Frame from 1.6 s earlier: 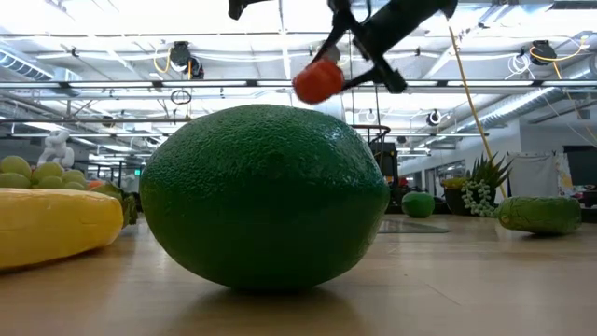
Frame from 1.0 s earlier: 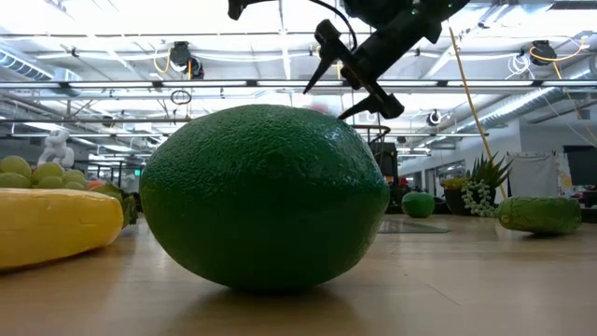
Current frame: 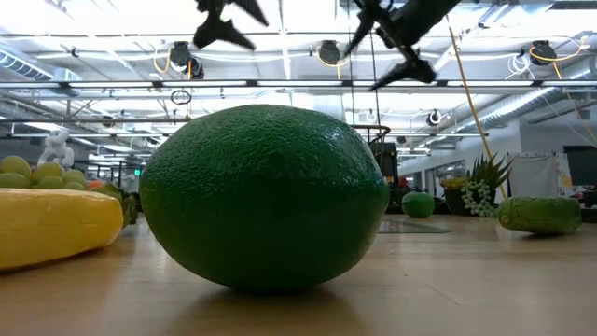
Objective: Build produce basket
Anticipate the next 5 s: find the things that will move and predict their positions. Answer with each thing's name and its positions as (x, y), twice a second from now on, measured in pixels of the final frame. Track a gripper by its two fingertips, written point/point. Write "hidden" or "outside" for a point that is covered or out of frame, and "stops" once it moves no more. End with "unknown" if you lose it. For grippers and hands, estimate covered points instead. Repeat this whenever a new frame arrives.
robot's left gripper: (257, 48)/(269, 26) (207, 87)/(224, 75) (186, 106)/(201, 98) (183, 109)/(199, 100) (181, 115)/(188, 109) (193, 119)/(178, 118) (195, 137)/(163, 140) (188, 163)/(148, 166) (195, 177)/(157, 185) (197, 198)/(158, 206) (188, 206)/(161, 212)
robot's right gripper: (345, 60)/(370, 88) (379, 76)/(409, 98) (392, 80)/(422, 101) (437, 69)/(464, 97) (430, 68)/(461, 95) (422, 65)/(454, 93) (427, 60)/(458, 90) (401, 37)/(427, 75) (383, 19)/(406, 62) (383, 17)/(404, 61) outside/(403, 47)

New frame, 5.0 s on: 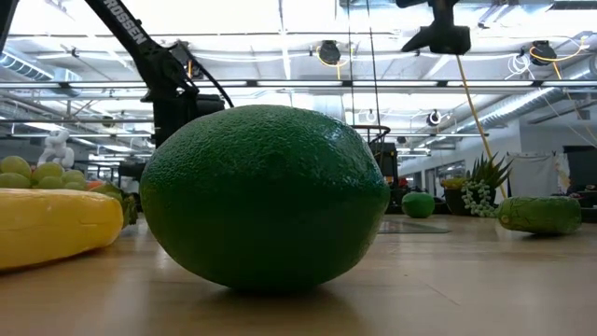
robot's left gripper: (188, 206)/(161, 212) (197, 170)/(183, 181) (210, 105)/(222, 99) (245, 26)/outside outside outside outside outside outside outside outside
robot's right gripper: outside/(403, 47) outside/(403, 37) (394, 3)/(402, 41) outside/(387, 30) outside/(365, 8) outside outside outside outside outside outside

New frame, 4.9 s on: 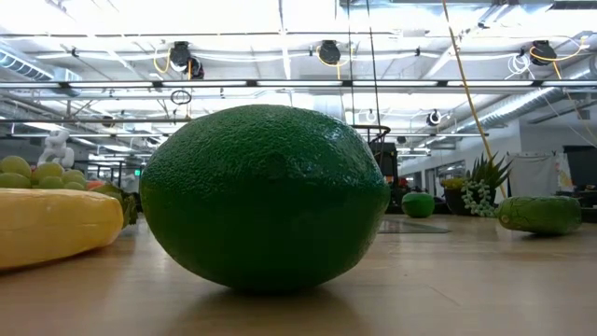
green lime: hidden hidden hidden hidden hidden hidden (264, 0) (277, 1) stops
robot's left gripper: outside outside outside outside outside (270, 23)/outside (277, 18)/outside (289, 18)/outside (290, 18)/outside (293, 12)/outside (293, 13)/outside
robot's right gripper: outside outside outside outside outside outside outside outside outside/(300, 4) (270, 1)/(289, 10) (272, 1)/(291, 8)

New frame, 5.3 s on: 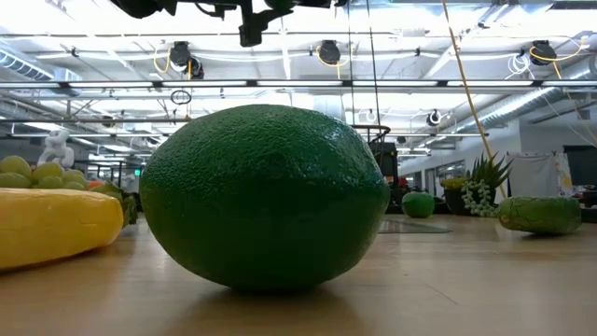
green lime: (281, 0) (283, 0) hidden hidden hidden (331, 99) (335, 113) (338, 127) hidden hidden hidden
robot's left gripper: (295, 11)/outside (294, 13)/outside (276, 14)/outside (275, 1)/outside (274, 20)/outside (276, 18)/outside (276, 19)/outside (279, 9)/outside (280, 3)/outside (280, 4)/outside (277, 21)/outside
robot's right gripper: outside/(292, 3) outside/(294, 1) outside outside/(320, 8) (322, 55)/(343, 78) (317, 94)/(340, 117) (328, 112)/(353, 132) (325, 128)/(352, 147) (325, 124)/(354, 144) (335, 83)/(363, 107) (371, 83)/(402, 102)

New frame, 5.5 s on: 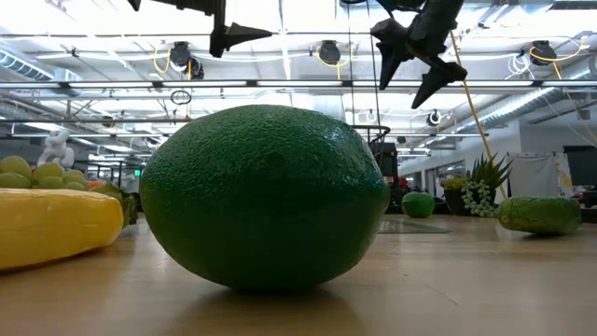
green lime: (418, 204) (418, 204) (418, 204) (418, 204) (418, 204) (418, 204) (418, 204) (418, 204) (418, 204) (418, 200) (412, 165)
robot's left gripper: (274, 33)/outside (273, 36)/outside (269, 42)/outside (269, 35)/outside (269, 42)/outside (265, 52)/(279, 3) (262, 57)/(279, 11) (258, 61)/(278, 17) (258, 60)/(278, 16) (260, 57)/(279, 13) (262, 55)/(280, 9)
robot's right gripper: (384, 88)/(415, 105) (383, 80)/(411, 102) (364, 16)/(387, 56) (374, 19)/(378, 46) (391, 91)/(383, 86) (414, 148)/(398, 142) (423, 181)/(404, 172) (421, 201)/(404, 192) (422, 205)/(407, 197) (422, 204)/(411, 199) (410, 172)/(408, 171)

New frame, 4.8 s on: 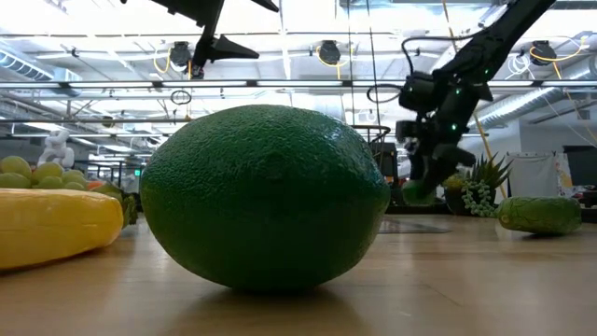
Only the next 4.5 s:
green lime: (419, 192) (402, 124) (384, 55) (374, 14) hidden hidden hidden hidden hidden hidden
robot's left gripper: (261, 56)/(280, 11) (262, 54)/(280, 9) (266, 50)/(280, 2) (268, 47)/outside (268, 47)/outside (260, 57)/(279, 12) (258, 59)/(280, 11) (262, 52)/(284, 1) (261, 53)/(284, 3) (264, 50)/outside
robot's right gripper: (419, 191)/(412, 188) (399, 127)/(402, 131) (383, 51)/(388, 69) outside outside outside outside outside outside outside

